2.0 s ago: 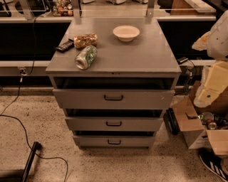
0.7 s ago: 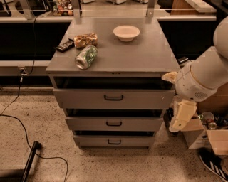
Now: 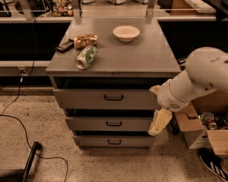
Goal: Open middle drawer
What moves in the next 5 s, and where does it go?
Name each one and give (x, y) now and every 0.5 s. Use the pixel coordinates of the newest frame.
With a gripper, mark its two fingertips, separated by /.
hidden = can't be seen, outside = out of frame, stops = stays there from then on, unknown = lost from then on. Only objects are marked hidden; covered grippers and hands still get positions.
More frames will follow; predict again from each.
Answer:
robot gripper: (150, 89)/(151, 134) (147, 95)/(147, 141) (139, 105)/(140, 151) (131, 113)/(134, 158) (130, 113)/(134, 157) (131, 116)/(135, 155) (132, 121)/(135, 157) (134, 119)/(138, 154) (137, 117)/(141, 150) (138, 115)/(141, 147) (138, 114)/(142, 145)

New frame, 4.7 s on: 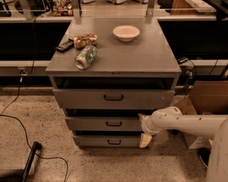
grey drawer with black handle: (114, 120) (114, 120) (114, 120) (114, 120) (114, 121) (114, 124) (114, 126) (114, 128) stops
robot gripper: (138, 114)/(141, 146) (138, 113)/(142, 145) (138, 114)/(142, 141) (138, 116)/(141, 140) (138, 117)/(142, 142) (137, 120)/(142, 148) (136, 122)/(143, 154) (135, 123)/(143, 158) (135, 124)/(143, 158) (134, 126)/(142, 157) (134, 130)/(140, 153)

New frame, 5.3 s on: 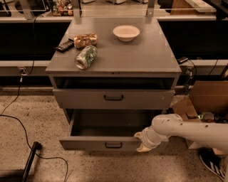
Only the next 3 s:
grey drawer with black handle: (114, 131) (114, 136) (113, 139) stops
robot gripper: (134, 135)/(138, 150) (135, 146)/(137, 155) (134, 153)/(136, 160) (134, 154)/(136, 161) (132, 148)/(139, 168) (130, 141)/(143, 176) (129, 137)/(143, 175)

